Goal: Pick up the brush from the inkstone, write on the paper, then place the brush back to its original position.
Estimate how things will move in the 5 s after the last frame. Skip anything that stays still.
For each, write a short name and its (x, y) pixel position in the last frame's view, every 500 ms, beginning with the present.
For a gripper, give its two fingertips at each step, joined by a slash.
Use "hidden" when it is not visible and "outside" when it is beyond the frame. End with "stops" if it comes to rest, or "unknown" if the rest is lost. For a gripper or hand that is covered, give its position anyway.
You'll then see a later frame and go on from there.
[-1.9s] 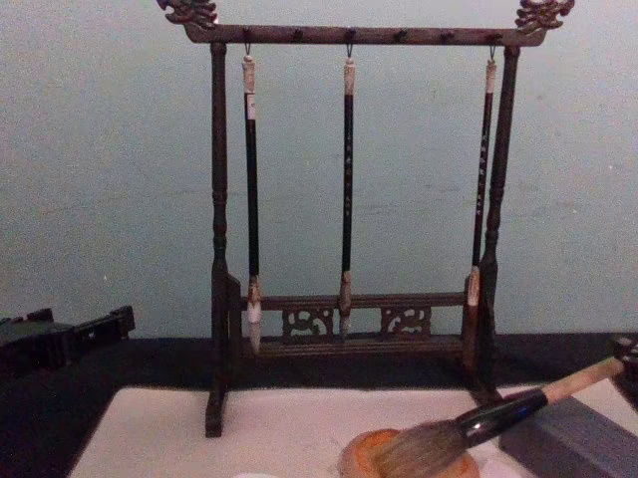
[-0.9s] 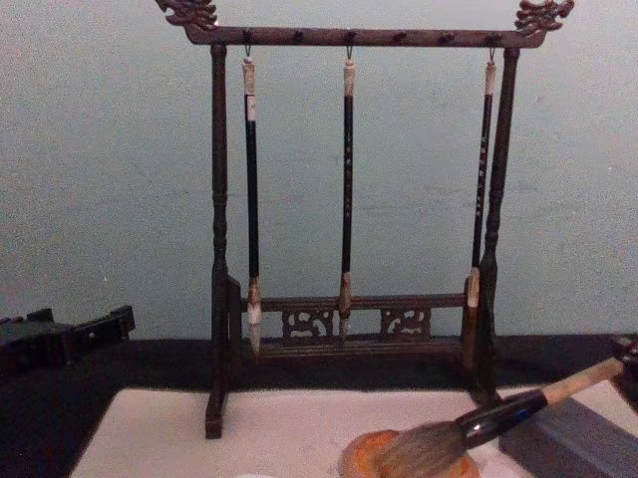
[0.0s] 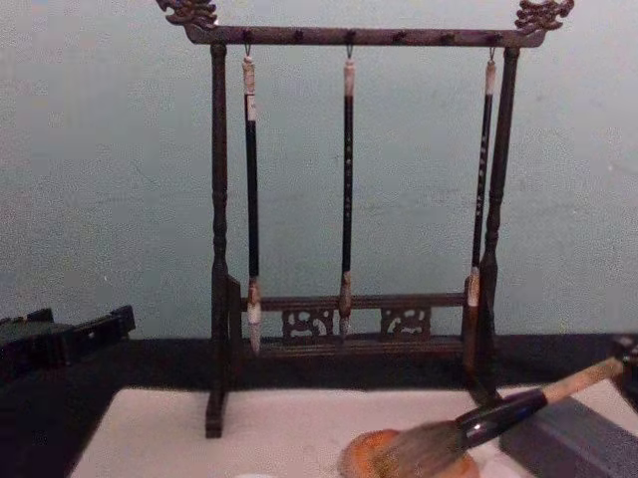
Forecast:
right gripper: (628, 369)/(619, 349) (636, 356)/(631, 335) (636, 347)/(636, 321) outside outside outside outside outside (636, 353)/(620, 323) (636, 352)/(616, 323) (636, 349)/(619, 329)

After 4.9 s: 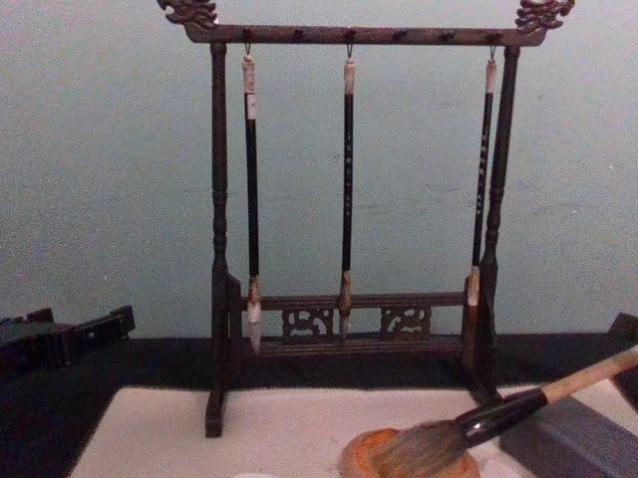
large calligraphy brush with wooden handle: (510, 409) (506, 408) (506, 411) (508, 411) (525, 393) (527, 368) (510, 349) (492, 360) (420, 384) (367, 423) (372, 437)
right gripper: (636, 351)/(618, 327) (629, 341)/(623, 337) (629, 342)/(623, 338) (631, 341)/(625, 337) outside outside (636, 225)/(636, 221) (607, 208)/(604, 207) (516, 230)/(522, 227) (443, 263)/(456, 258) (450, 276)/(463, 271)

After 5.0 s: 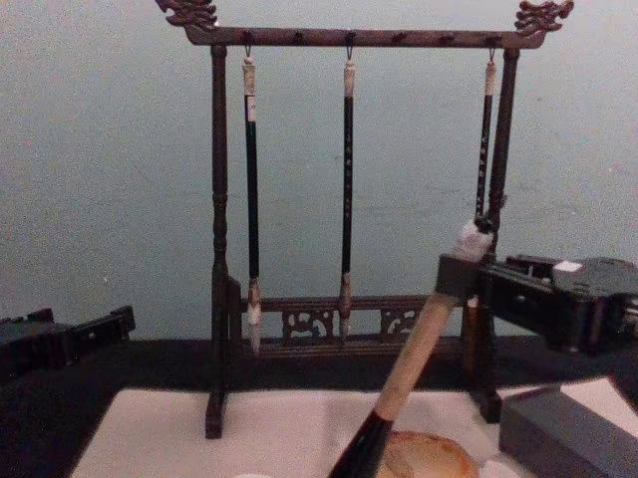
large calligraphy brush with wooden handle: (372, 437) (445, 425) (506, 402) (468, 378) (397, 438) (404, 476) (479, 470) (534, 435) (505, 365) (392, 430) (420, 451)
right gripper: (450, 276)/(463, 271) (532, 268)/(541, 264) (604, 245)/(610, 243) (580, 209)/(586, 207) (500, 265)/(509, 262) (500, 318)/(509, 315) (579, 320)/(587, 317) outside (628, 199)/(632, 199) (494, 263)/(503, 260) (521, 294)/(529, 291)

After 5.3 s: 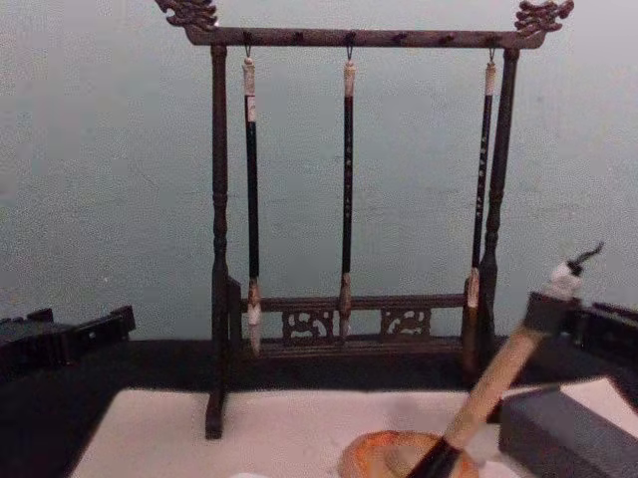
large calligraphy brush with wooden handle: (437, 464) (525, 440) (486, 398) (481, 425) (476, 452) (477, 428) (484, 369) (493, 336) (507, 341) (523, 360) (532, 387)
right gripper: (537, 313)/(544, 310) (634, 297)/(636, 295) (610, 241)/(614, 240) (598, 273)/(602, 272) (586, 306)/(591, 303) (591, 283)/(595, 281) (609, 225)/(611, 223) (623, 199)/(623, 197) (633, 222)/(631, 220) (636, 257)/(636, 255) outside

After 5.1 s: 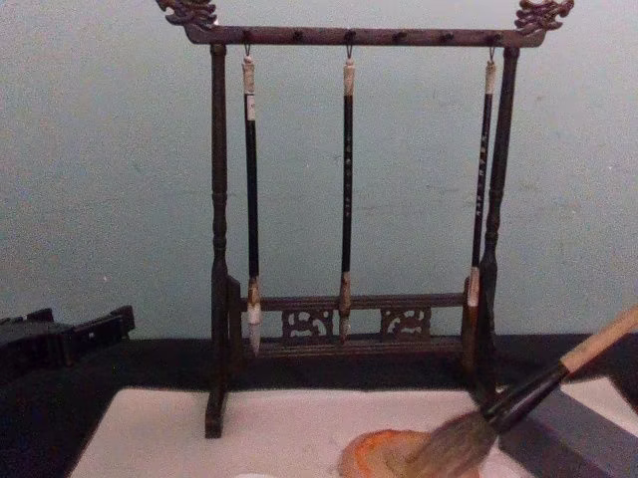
large calligraphy brush with wooden handle: (533, 392) (535, 399) (530, 400) (530, 405) (531, 409) stops
right gripper: outside outside outside outside outside outside outside outside (636, 351)/(622, 323) (595, 375)/(589, 362) (587, 380)/(583, 369)

